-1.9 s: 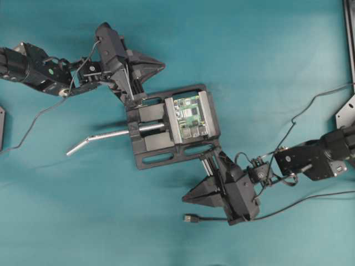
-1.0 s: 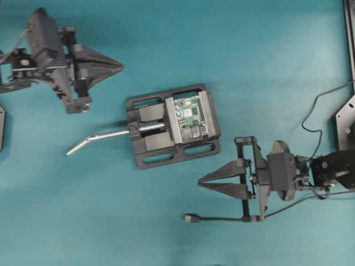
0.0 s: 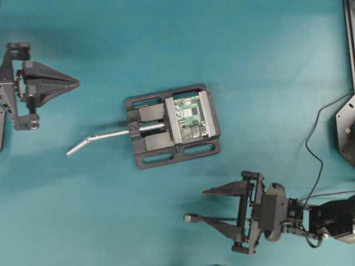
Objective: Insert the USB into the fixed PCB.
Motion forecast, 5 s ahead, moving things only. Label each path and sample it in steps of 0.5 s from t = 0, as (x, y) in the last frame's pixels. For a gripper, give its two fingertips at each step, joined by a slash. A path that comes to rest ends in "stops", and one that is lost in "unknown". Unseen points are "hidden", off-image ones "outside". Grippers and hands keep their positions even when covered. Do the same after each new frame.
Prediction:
USB plug on black cable: (192, 218) (192, 218) (192, 218) (192, 218) (192, 218) (192, 220) (198, 203) (202, 176) (208, 156) (212, 149) (207, 148)
robot's left gripper: (70, 84)/(71, 88) (45, 91)/(46, 95) (38, 95)/(38, 99) (38, 97)/(38, 101) (38, 97)/(38, 101) (37, 98)/(37, 102) (35, 99)/(35, 103) stops
robot's right gripper: (196, 221)/(200, 190) (192, 229)/(197, 200) (193, 237)/(197, 207) (192, 231)/(195, 208) (191, 223)/(194, 205) (192, 219)/(193, 210) (197, 206)/(198, 197) (197, 179)/(201, 171) (203, 161)/(210, 155) (208, 155)/(216, 151) (207, 162)/(215, 160)

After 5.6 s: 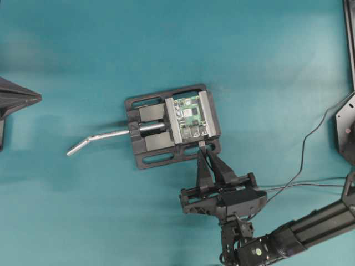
USB plug on black cable: (202, 148) (203, 147) (204, 146) (204, 146) (205, 144) (206, 141) (206, 140) stops
robot's right gripper: (196, 152)/(204, 150) (198, 155)/(206, 153) (197, 151)/(206, 150) (196, 150)/(204, 149) (197, 147)/(206, 146) (199, 145)/(207, 144) (199, 144)/(207, 143) (198, 142)/(206, 141) (199, 140)/(208, 138) (196, 140)/(205, 139) (195, 139)/(203, 138)

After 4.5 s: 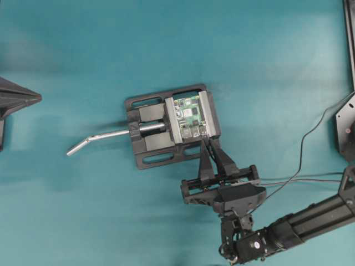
robot's right gripper: (196, 140)/(205, 139) (195, 139)/(203, 138) (192, 139)/(201, 137) (192, 137)/(200, 135) (191, 137)/(200, 135) (193, 139)/(201, 138) (193, 141)/(201, 139) (191, 143)/(199, 140) stops

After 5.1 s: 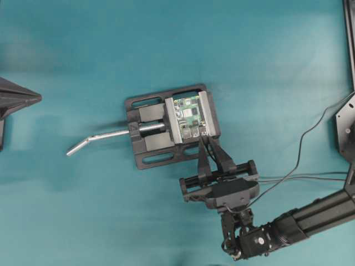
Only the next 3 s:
robot's right gripper: (189, 144)/(197, 142) (184, 146)/(199, 142) (178, 150)/(202, 142) (181, 154)/(207, 145) (195, 147)/(221, 135) (215, 136)/(238, 121) (235, 137)/(251, 118)

